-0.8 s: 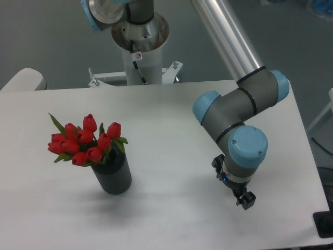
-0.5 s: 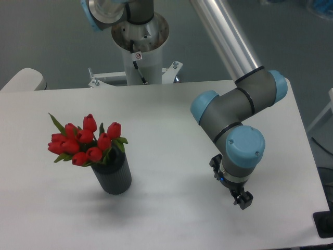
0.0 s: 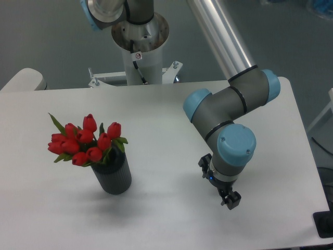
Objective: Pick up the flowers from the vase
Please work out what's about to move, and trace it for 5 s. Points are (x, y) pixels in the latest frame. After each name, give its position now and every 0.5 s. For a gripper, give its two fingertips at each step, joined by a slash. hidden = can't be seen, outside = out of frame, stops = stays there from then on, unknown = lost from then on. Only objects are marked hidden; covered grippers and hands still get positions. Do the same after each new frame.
red tulip bouquet: (88, 145) (88, 145) (88, 145) (88, 145) (88, 145) (88, 145) (88, 144) (87, 143) (86, 143) (90, 143) (93, 139)
gripper: (223, 202)/(206, 177) (216, 199)/(197, 173) (204, 183)/(184, 158) (165, 169)/(147, 143) (147, 166)/(129, 140) (127, 166)/(110, 138) (109, 165)/(95, 135) (99, 164)/(85, 134) (92, 159)/(86, 147) (94, 157)/(90, 150) (95, 152)/(94, 149)

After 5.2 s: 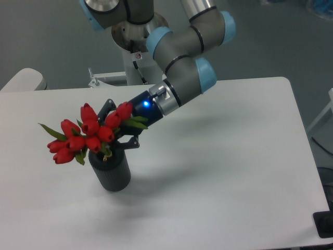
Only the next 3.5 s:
red tulip bouquet: (93, 135) (97, 130) (110, 126) (134, 126) (175, 144) (211, 180) (223, 185) (224, 194)
gripper: (90, 145)/(89, 142) (94, 139)/(92, 136) (101, 134)/(99, 131) (116, 129)/(114, 126) (157, 146)/(155, 143) (205, 184)/(202, 183) (226, 183)/(224, 182) (232, 187)/(230, 186)

